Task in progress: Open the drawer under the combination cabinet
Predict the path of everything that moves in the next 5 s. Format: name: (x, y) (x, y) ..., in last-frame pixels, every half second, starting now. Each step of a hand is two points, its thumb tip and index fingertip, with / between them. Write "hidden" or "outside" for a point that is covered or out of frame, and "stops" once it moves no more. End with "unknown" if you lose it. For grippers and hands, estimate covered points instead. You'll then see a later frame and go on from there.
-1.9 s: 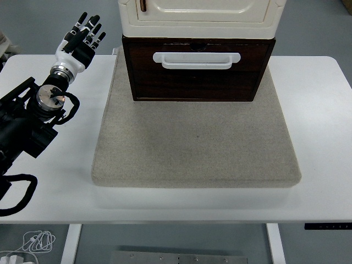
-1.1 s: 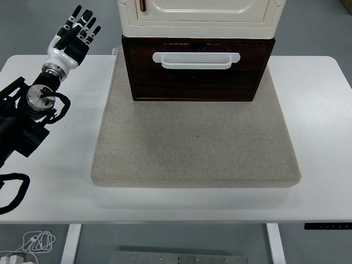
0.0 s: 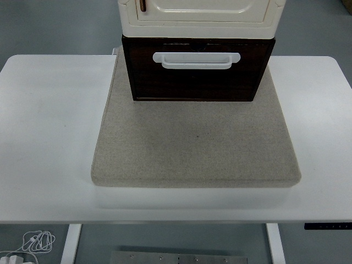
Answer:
black and white robot hand: outside outside outside (145, 45)/(179, 0) (159, 64)/(197, 19) (167, 77)/(203, 36) (174, 84)/(203, 47) (176, 91)/(203, 56) (180, 92)/(205, 56) (182, 90)/(206, 54) (188, 95)/(211, 59)

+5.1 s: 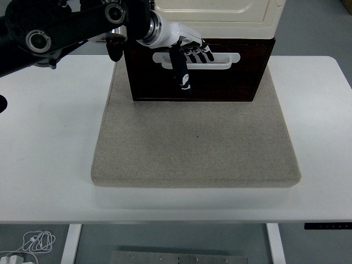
dark wooden drawer with white handle: (197, 58) (197, 58) (197, 58) (198, 58) (198, 60) (199, 62) (200, 66) (201, 68) (201, 69) (202, 70) (202, 72)
black and white robot hand: (189, 97)/(212, 61) (188, 96)/(211, 60) (185, 96)/(207, 61) (184, 98)/(207, 64) (188, 100)/(210, 66) (190, 103)/(214, 69) (191, 109)/(218, 76) (191, 112)/(220, 80) (192, 113)/(221, 82) (194, 115)/(226, 84) (194, 118)/(227, 87)

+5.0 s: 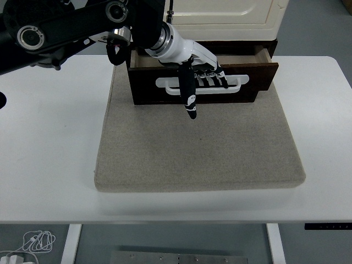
black and white robot hand: (194, 118)/(227, 87) (195, 122)/(230, 92) (196, 123)/(231, 93) (196, 122)/(232, 92) (194, 122)/(229, 92) (193, 123)/(228, 94) (194, 124)/(230, 94) (201, 113)/(237, 81) (215, 81)/(252, 42) outside outside

